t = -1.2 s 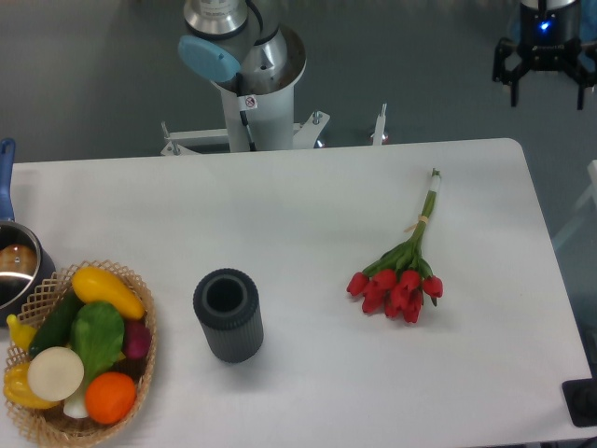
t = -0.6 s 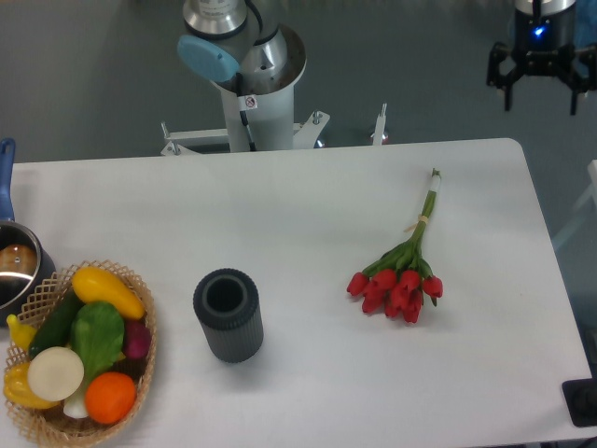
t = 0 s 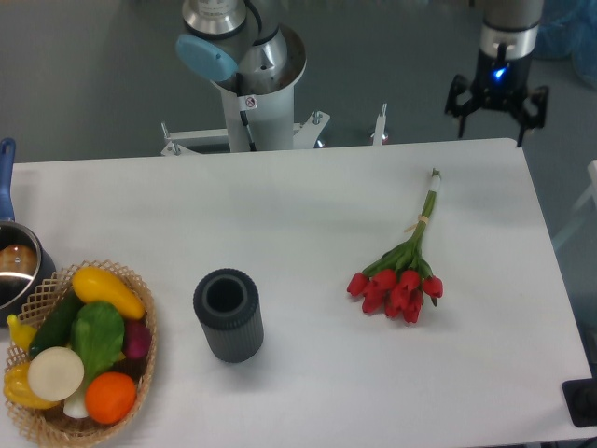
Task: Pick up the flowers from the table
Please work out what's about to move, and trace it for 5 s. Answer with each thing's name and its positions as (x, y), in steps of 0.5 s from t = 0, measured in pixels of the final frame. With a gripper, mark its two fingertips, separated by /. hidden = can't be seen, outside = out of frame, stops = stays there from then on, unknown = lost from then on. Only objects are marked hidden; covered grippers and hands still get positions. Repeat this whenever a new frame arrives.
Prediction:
bouquet of red tulips: (401, 271) (401, 271) (401, 271) (401, 271) (401, 271) (401, 271) (405, 273) (414, 276) (439, 280) (471, 277) (498, 265)
gripper: (517, 140)/(463, 132) (473, 194)/(426, 180) (456, 219)/(412, 202) (451, 235)/(408, 216) (444, 240)/(405, 221) (436, 239)/(411, 227) (428, 237)/(421, 234) (432, 238)/(426, 236) (461, 242)/(455, 240) (484, 245)/(477, 243) (506, 232)/(498, 230)

